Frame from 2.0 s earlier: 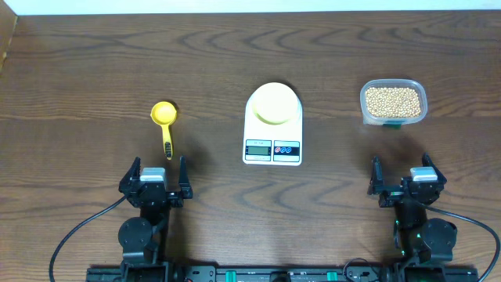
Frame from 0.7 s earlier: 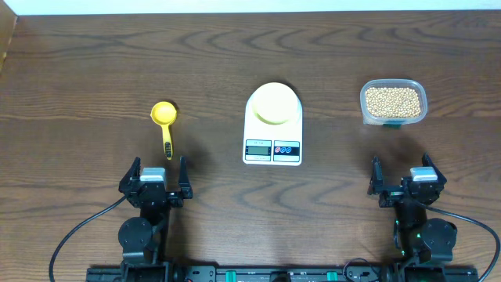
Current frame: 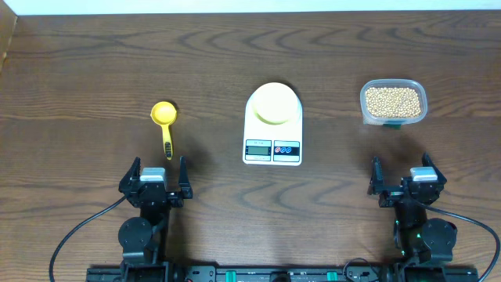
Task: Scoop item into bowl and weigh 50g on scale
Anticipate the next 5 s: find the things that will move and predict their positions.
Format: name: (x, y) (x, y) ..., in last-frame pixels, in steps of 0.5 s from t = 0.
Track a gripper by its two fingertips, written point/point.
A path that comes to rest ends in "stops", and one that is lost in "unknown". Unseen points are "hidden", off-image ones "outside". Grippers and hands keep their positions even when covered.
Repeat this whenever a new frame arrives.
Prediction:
robot's left gripper: (141, 159)/(182, 159) (141, 159)/(182, 159) (141, 159)/(182, 159) (142, 159)/(182, 159) (142, 159)/(182, 159) (141, 158)/(182, 158) (135, 141)/(177, 140) (128, 109)/(172, 107) (134, 95)/(165, 90) (135, 105)/(159, 102) (146, 115)/(163, 113)

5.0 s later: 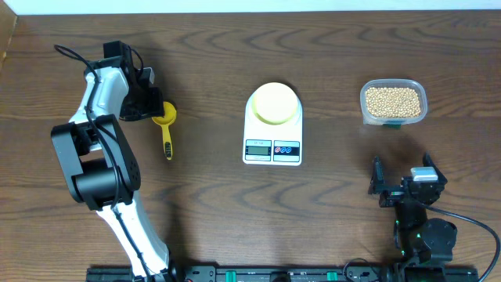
yellow measuring scoop: (164, 124) (165, 124) (164, 111) (153, 68) (188, 70) (187, 59) (199, 59) (209, 59) (234, 63) (259, 67) (267, 68)
robot's left gripper: (146, 115)/(163, 113) (152, 118)/(160, 117) (150, 104)/(151, 104) (137, 65)/(138, 64) (170, 70)/(171, 69) (169, 64)/(170, 63) (183, 64)/(184, 63) (184, 63)/(185, 62) (214, 69)/(214, 67) (243, 73)/(243, 71) (252, 76)/(252, 75)
robot's right gripper: (376, 157)/(421, 155) (376, 157)/(421, 155) (376, 157)/(421, 155) (376, 157)/(421, 155) (376, 157)/(421, 155) (376, 156)/(422, 153) (358, 157)/(397, 145) (342, 99)/(367, 70) (309, 74)/(319, 61) (280, 75)/(286, 75) (275, 74)/(278, 75)

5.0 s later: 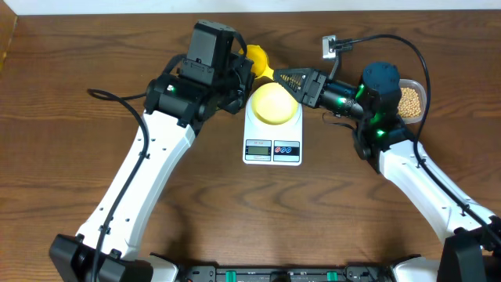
yellow measuring scoop: (267, 68) (269, 70) (272, 70) (314, 76) (350, 68) (384, 58) stops
robot's left gripper: (252, 76)/(252, 75) (255, 79)/(255, 77) (253, 92)/(262, 67) (210, 77)/(227, 59) (243, 118)/(257, 118) (279, 162)/(298, 174) (285, 159)/(300, 174) (284, 153)/(298, 169) (278, 147)/(293, 162) stops
robot's right gripper: (275, 74)/(278, 75) (276, 74)/(276, 74) (277, 73)/(277, 73) (319, 75)/(319, 75) (384, 57)/(384, 57) (387, 58)/(387, 58) stops

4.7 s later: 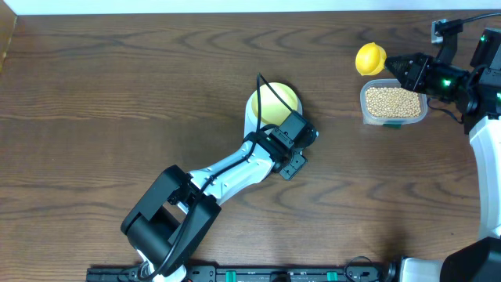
yellow measuring scoop: (382, 61) (382, 61) (382, 61) (382, 62) (381, 63) (380, 65) (380, 67) (381, 68) (382, 69) stops
robot's left gripper: (280, 149)/(295, 164) (279, 150)/(294, 165) (279, 149)/(294, 164) (280, 150)/(294, 164) (279, 152)/(294, 168) (277, 138)/(299, 158) (271, 133)/(296, 154) (239, 129)/(265, 152) (206, 140)/(228, 161) (203, 139)/(229, 168) (206, 136)/(230, 168)
robot's right gripper: (386, 62)/(386, 62) (386, 62)/(386, 62) (386, 62)/(386, 62) (386, 62)/(386, 62) (386, 62)/(386, 62) (386, 63)/(386, 63) (384, 67)/(384, 67) (387, 67)/(387, 67) (387, 67)/(387, 67) (386, 70)/(386, 70) (386, 72)/(386, 72)

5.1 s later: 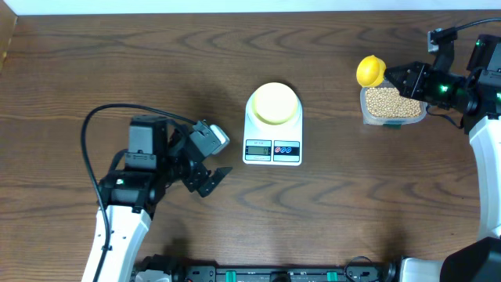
yellow measuring scoop: (382, 73) (383, 73) (384, 73) (384, 73) (384, 74) (384, 74) (384, 76) (383, 78) (390, 80) (408, 77) (419, 77)
robot's left gripper: (205, 136)/(229, 169) (195, 144)/(218, 174) (185, 133)/(212, 159) (188, 134)/(215, 161) (197, 138)/(222, 168) stops
robot's right gripper: (386, 72)/(386, 72) (387, 73)/(387, 73) (387, 73)/(387, 73) (387, 74)/(387, 74) (387, 74)/(387, 74) (387, 74)/(387, 74) (387, 75)/(387, 75) (386, 77)/(386, 77) (392, 80)/(392, 80) (420, 70)/(420, 70) (420, 71)/(420, 71)

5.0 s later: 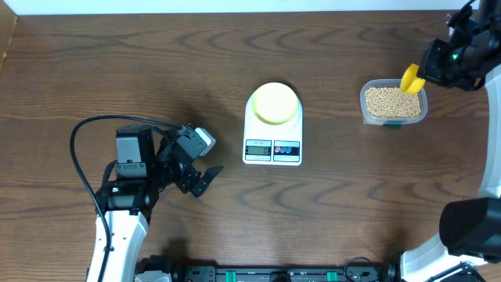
yellow measuring scoop: (419, 77) (405, 80) (406, 88) (407, 94) (405, 97) (403, 99) (401, 101) (397, 102) stops
robot's right gripper: (420, 71)/(420, 71) (405, 75)/(405, 75) (406, 89)/(406, 89) (410, 87)/(410, 87) (412, 88)/(412, 88) (403, 93)/(403, 93) (395, 99)/(395, 99) (390, 105)/(390, 105) (395, 105)/(395, 105) stops

